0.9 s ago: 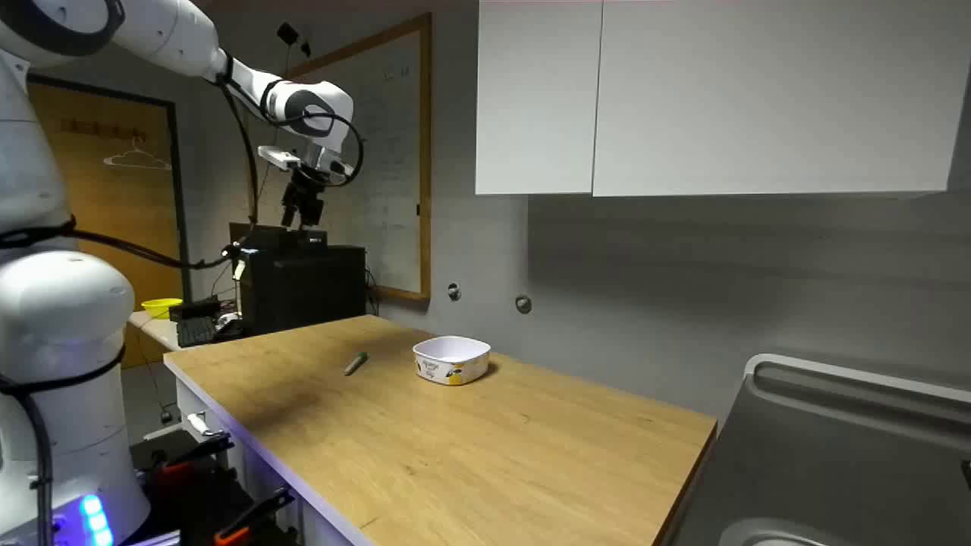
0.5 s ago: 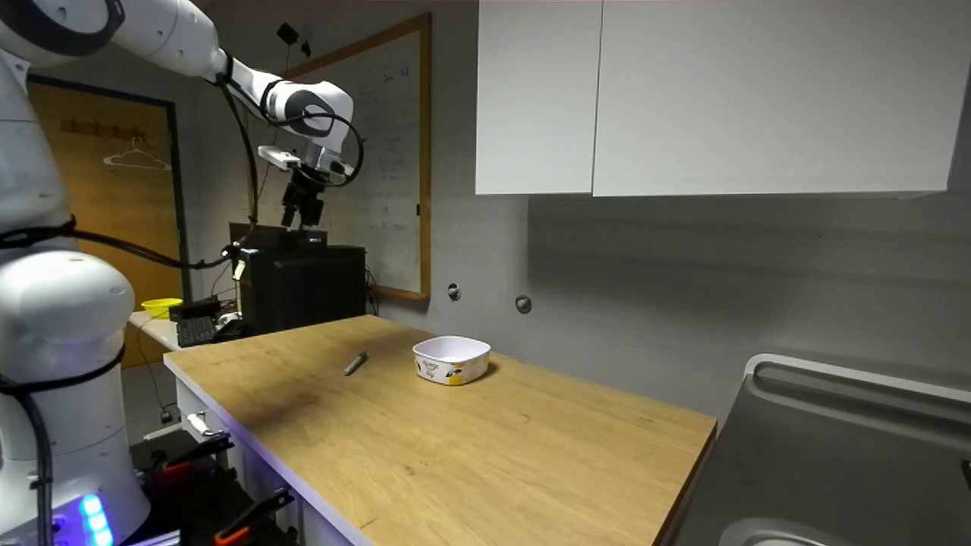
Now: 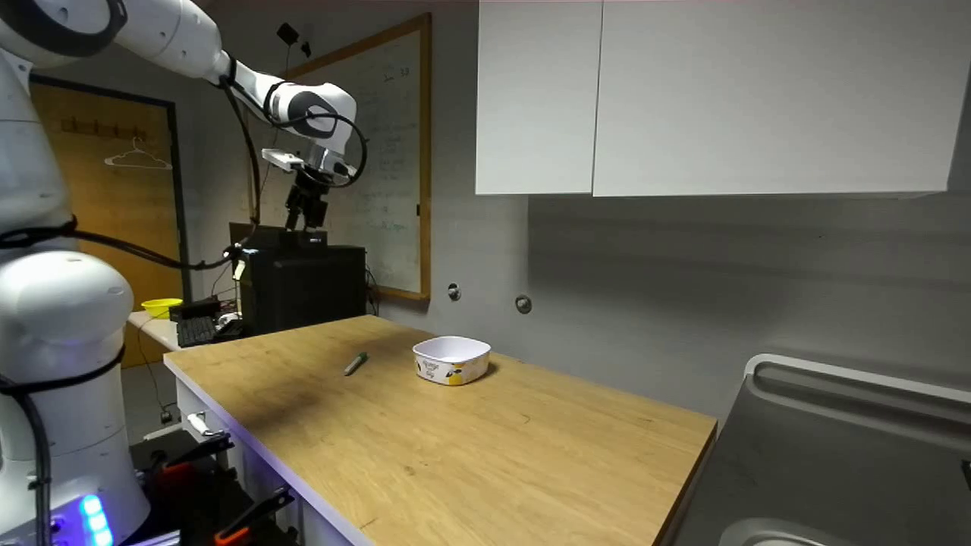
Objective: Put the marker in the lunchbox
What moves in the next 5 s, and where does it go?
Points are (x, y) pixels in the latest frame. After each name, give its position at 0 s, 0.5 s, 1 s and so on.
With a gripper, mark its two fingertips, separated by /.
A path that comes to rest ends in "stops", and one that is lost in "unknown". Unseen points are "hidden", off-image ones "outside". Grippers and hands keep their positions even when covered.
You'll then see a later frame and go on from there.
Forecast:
gripper: (306, 239)/(291, 228) (330, 267)/(314, 259) (365, 304)/(344, 299) (391, 336)/(367, 327) (379, 361)/(355, 348) (365, 362)/(342, 347) (374, 356)/(349, 345) (363, 358)/(337, 347) (389, 365)/(360, 360) (391, 360)/(363, 354) (383, 364)/(355, 357)

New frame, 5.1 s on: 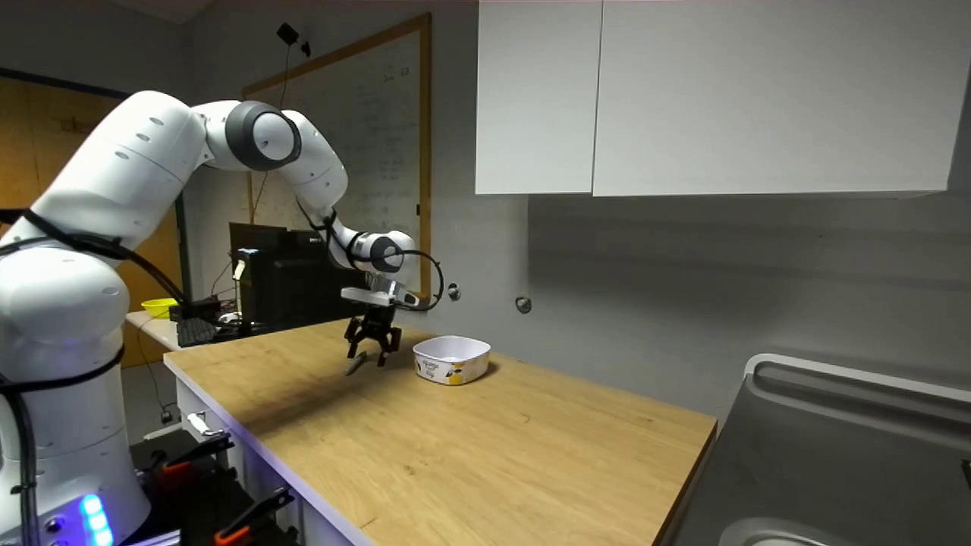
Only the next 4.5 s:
green and grey marker: (355, 364) (356, 364) (357, 364) (360, 362) (367, 337) (381, 302) (404, 311) (417, 320) (430, 323) (437, 334)
gripper: (380, 365)/(352, 358) (368, 371)/(341, 365) (361, 367)/(351, 366) (362, 365)/(356, 364) (370, 340)/(365, 339) (386, 302)/(381, 301) (409, 312)/(404, 310) (418, 322)/(414, 321) (433, 325)/(429, 324) (437, 340)/(433, 338)

